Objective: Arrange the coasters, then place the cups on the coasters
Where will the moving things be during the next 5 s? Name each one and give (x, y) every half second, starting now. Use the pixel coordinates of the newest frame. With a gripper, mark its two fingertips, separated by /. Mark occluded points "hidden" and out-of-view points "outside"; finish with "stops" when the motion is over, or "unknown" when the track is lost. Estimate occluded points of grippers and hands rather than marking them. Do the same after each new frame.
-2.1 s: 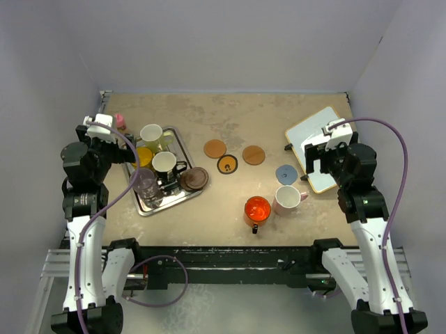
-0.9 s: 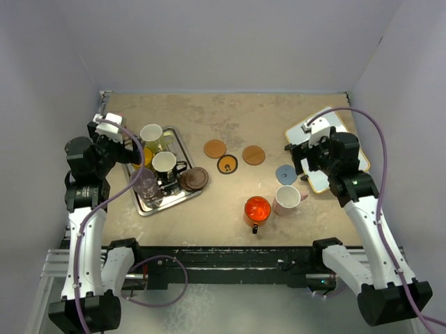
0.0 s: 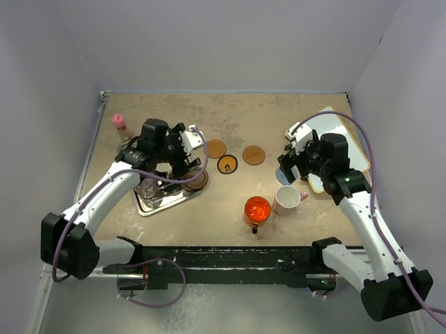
black mug with white interior: (167, 166) (167, 166) (167, 166) (167, 166) (168, 165) (174, 164) stops
clear purple glass mug: (146, 186) (146, 186) (146, 186) (146, 186) (148, 186) (156, 187) (159, 187) stops
dark wooden coaster: (197, 177) (197, 177) hidden hidden hidden (203, 169) (205, 165) stops
dark wooden coaster: (192, 181) (192, 181) hidden hidden hidden (199, 172) (202, 168) stops
light wooden coaster: (215, 148) (215, 148) (215, 148) (215, 148) (215, 148) (215, 144) (216, 139) (216, 138) hidden hidden (220, 138)
robot's left gripper: (187, 144)/(197, 167) (202, 159)/(206, 183) (197, 170)/(196, 194) (194, 168)/(192, 192) (200, 166)/(198, 188) (208, 164)/(207, 180) (214, 163)/(214, 174) (219, 161)/(220, 169) (224, 152)/(226, 160) (223, 140)/(227, 158) (209, 158)/(207, 177)

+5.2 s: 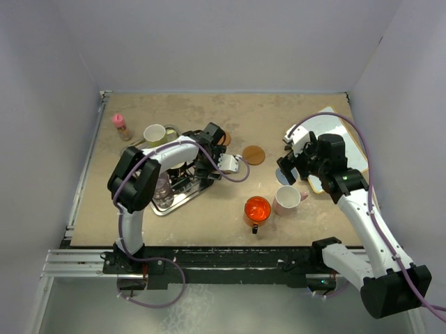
dark wooden coaster: (206, 163) hidden hidden (218, 147) stops
dark wooden coaster: (203, 166) hidden hidden (214, 150) stops
light wooden coaster: (220, 138) (221, 137) (222, 134) (223, 131) stops
light wooden coaster: (254, 155) (254, 155) (254, 155) (254, 155) (254, 155) (254, 155) (254, 155) (250, 149) (245, 140) (244, 135) (245, 133)
robot's left gripper: (208, 158)/(204, 176) (209, 154)/(206, 171) (214, 144)/(212, 161) (217, 141)/(218, 158) (217, 139)/(221, 157) (207, 121)/(215, 139) (192, 121)/(204, 139) (178, 119)/(193, 138) (175, 119)/(191, 137) stops
robot's right gripper: (281, 169)/(301, 151) (281, 169)/(300, 152) (281, 170)/(300, 152) (281, 170)/(300, 152) (277, 164)/(296, 149) (260, 150)/(276, 136) (251, 154)/(265, 139) (247, 142)/(261, 127) (245, 131)/(259, 117) (247, 126)/(260, 111) (251, 125)/(262, 109)

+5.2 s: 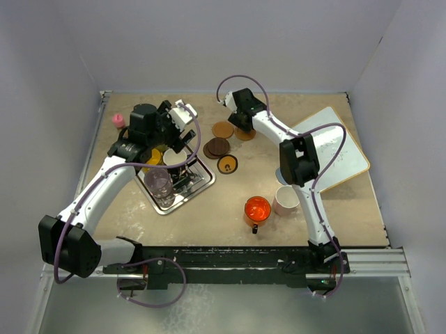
dark wooden coaster: (219, 146) (219, 146) (219, 146) (219, 146) (219, 146) (219, 146) (224, 146) (226, 147) stops
dark wooden coaster: (214, 150) (214, 150) (214, 150) (214, 150) (214, 150) (214, 150) (216, 157) (223, 162) (223, 162) (224, 163) (234, 162)
orange coaster with black rim: (227, 164) (227, 164) (227, 164) (227, 164) (227, 164) (227, 164) (233, 168) (242, 173) (242, 173) (243, 174) (248, 177)
robot's right gripper: (251, 126)/(262, 109) (253, 127)/(265, 111) (233, 124)/(249, 111) (212, 145)/(227, 131) (211, 152)/(225, 137) (214, 154)/(226, 139) (225, 157)/(235, 145) (233, 158)/(242, 147) (230, 153)/(241, 141) (231, 162)/(242, 150) (244, 162)/(256, 150)

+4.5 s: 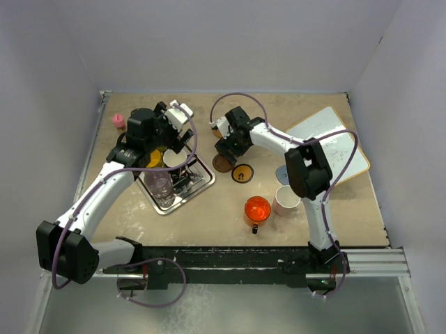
dark wooden coaster: (226, 147) (228, 148) (228, 148) (229, 148) (229, 148) (226, 148) (224, 148) (224, 148) (224, 149) (221, 153) (220, 155)
dark wooden coaster: (223, 163) (233, 163) (246, 156) (259, 150) (252, 150) (248, 152) stops
orange coaster with black rim: (242, 173) (248, 177) (253, 179) (258, 182) stops
robot's right gripper: (231, 163)/(242, 150) (241, 163)/(252, 151) (254, 146)/(265, 136) (252, 145)/(263, 134) (244, 147)/(255, 136) (240, 151)/(250, 139) (238, 152)/(248, 140) (226, 144)/(238, 132) (219, 152)/(229, 141) (216, 157)/(225, 144) (217, 158)/(226, 146)

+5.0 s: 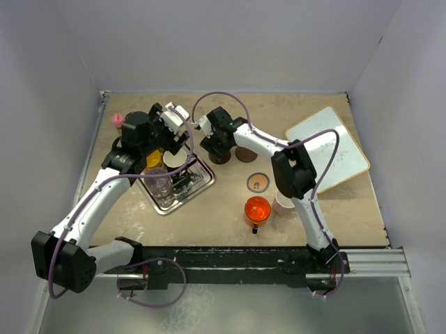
silver metal tray: (168, 168) (168, 168) (168, 168) (168, 168) (167, 168) (162, 168) (157, 168) stops
yellow cup: (151, 159) (151, 159) (151, 159) (151, 159) (150, 159) (144, 157) (138, 157) (136, 157) hidden (136, 157) (136, 157)
black mug with white interior: (177, 161) (177, 161) (177, 161) (177, 161) (176, 162) (169, 163) (162, 164) stops
clear purple glass mug: (160, 186) (160, 186) (160, 186) (160, 186) (160, 186) (153, 185) (144, 185) stops
orange coaster with black rim: (258, 182) (258, 182) (258, 182) (258, 182) (258, 182) (258, 182) (258, 182) (257, 182) (245, 181) (231, 177) (228, 177)
robot's left gripper: (167, 118)/(185, 136) (167, 120)/(185, 137) (176, 125)/(191, 144) (215, 152)/(219, 172) (223, 167)/(225, 181) (213, 172)/(215, 181) (198, 180)/(200, 190) (200, 171)/(202, 184) (195, 161)/(199, 176) (182, 151)/(188, 165) (182, 150)/(188, 165)
robot's right gripper: (217, 158)/(227, 146) (227, 152)/(237, 140) (228, 152)/(239, 140) (251, 128)/(266, 116) (271, 148)/(286, 138) (272, 166)/(283, 154) (261, 184)/(270, 171) (265, 192)/(271, 177) (254, 189)/(257, 177) (237, 185)/(240, 174) (231, 190)/(233, 177)

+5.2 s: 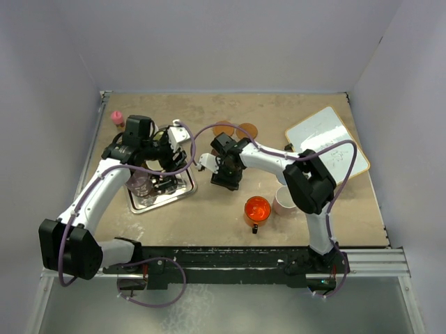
robot's right gripper: (231, 190)/(233, 177) (238, 187)/(242, 171) (238, 184)/(240, 171) (232, 187)/(233, 175) (238, 178)/(242, 163) (273, 180)/(280, 166) (281, 183)/(292, 168) (283, 185)/(295, 169) (284, 188)/(296, 172) (284, 186)/(295, 171) (283, 184)/(293, 169)

